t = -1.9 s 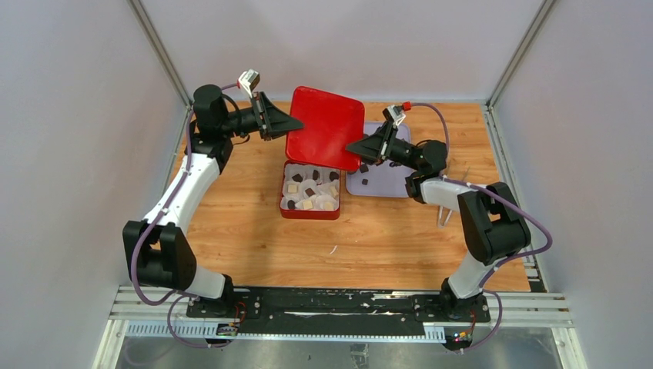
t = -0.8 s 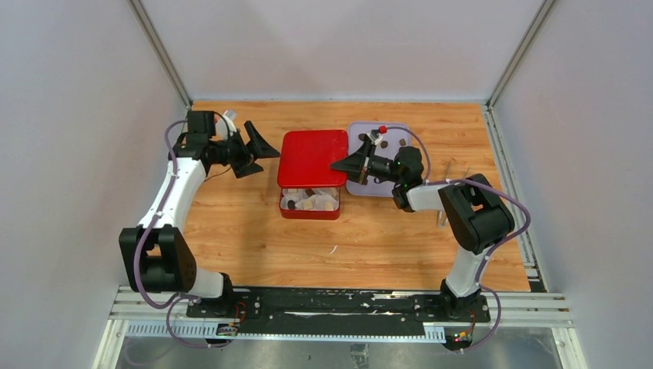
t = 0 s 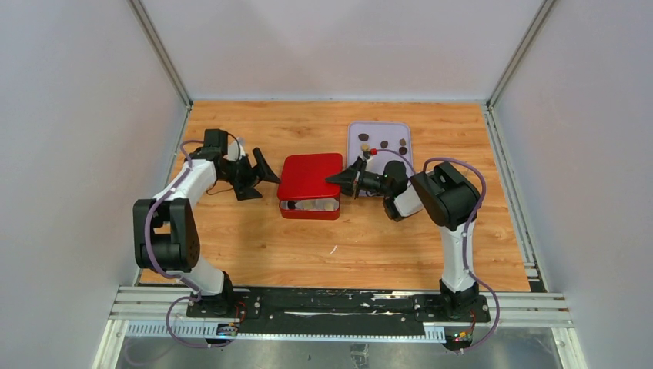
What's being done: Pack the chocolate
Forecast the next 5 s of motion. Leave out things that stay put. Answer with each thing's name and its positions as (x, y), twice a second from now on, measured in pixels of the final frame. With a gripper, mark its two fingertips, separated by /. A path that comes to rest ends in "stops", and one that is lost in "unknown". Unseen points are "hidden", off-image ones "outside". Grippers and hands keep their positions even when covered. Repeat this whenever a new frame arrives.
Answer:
red tin lid: (310, 176) (311, 181) (310, 178) (309, 177) (311, 181) (310, 185) (310, 186) (311, 186) (312, 186) stops
robot's left gripper: (262, 195)/(280, 181) (264, 202)/(281, 188) (265, 203)/(282, 189) (265, 198)/(282, 185) (266, 202)/(283, 189) (266, 206)/(283, 192) (267, 208)/(284, 194) (269, 209)/(285, 195) (270, 209)/(286, 195) (274, 210)/(290, 198) (277, 210)/(292, 198)
robot's right gripper: (325, 180)/(325, 182) (326, 187)/(326, 188) (326, 186)/(326, 187) (323, 181)/(323, 182) (324, 185)/(324, 186) (326, 182)/(325, 193) (328, 181)/(327, 197) (331, 183)/(333, 198) (336, 187)/(349, 196) (335, 190)/(358, 190) (339, 203)/(363, 199)

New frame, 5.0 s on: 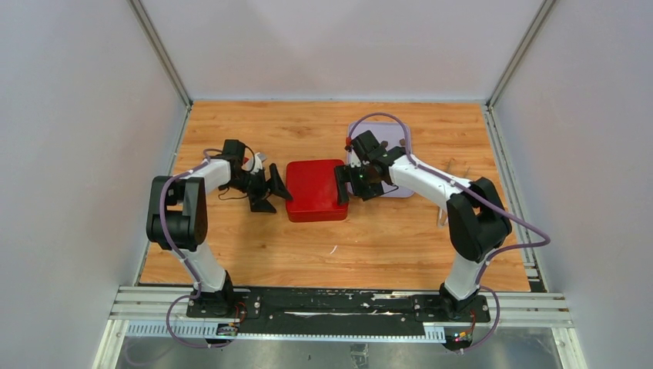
robot's right gripper: (340, 203)/(363, 199) (341, 203)/(364, 199) (344, 178)/(355, 175) (344, 162)/(344, 162) (343, 162)/(343, 162) (342, 161)/(342, 161) (343, 160)/(343, 160) (344, 159)/(344, 159) (343, 160)/(343, 160) (340, 162)/(340, 162) (344, 172)/(344, 172)

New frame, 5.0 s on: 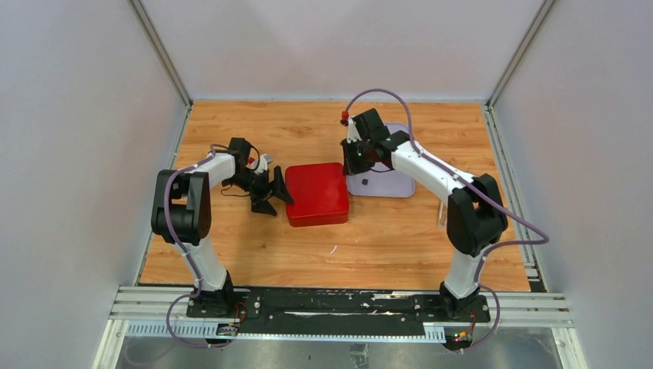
robot's left gripper: (276, 214)/(293, 203) (276, 214)/(293, 204) (276, 215)/(293, 204) (276, 216)/(293, 205) (276, 216)/(293, 206) (276, 216)/(292, 206) (275, 216)/(292, 206) (273, 207)/(290, 198) (268, 180)/(286, 173) (296, 166)/(296, 166) (299, 152)/(299, 152)
robot's right gripper: (343, 174)/(343, 174) (336, 208)/(336, 208) (339, 181)/(339, 181) (345, 196)/(345, 196) (350, 203)/(350, 203) (343, 209)/(343, 209) (343, 202)/(343, 202) (336, 167)/(336, 167) (333, 160)/(333, 160) (336, 173)/(336, 173) (340, 160)/(340, 160)

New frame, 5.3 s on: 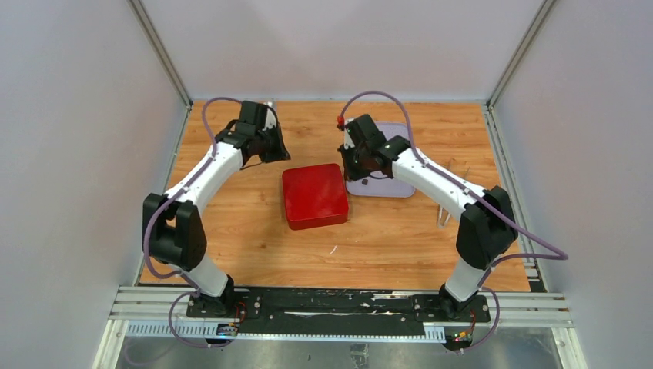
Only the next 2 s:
robot's left gripper: (290, 157)/(290, 157) (291, 165)/(291, 165) (280, 151)/(280, 151) (228, 126)/(261, 119) (197, 126)/(233, 112)
robot's right gripper: (345, 178)/(345, 178) (348, 193)/(348, 193) (345, 221)/(345, 221) (376, 122)/(410, 114) (458, 123)/(494, 132)

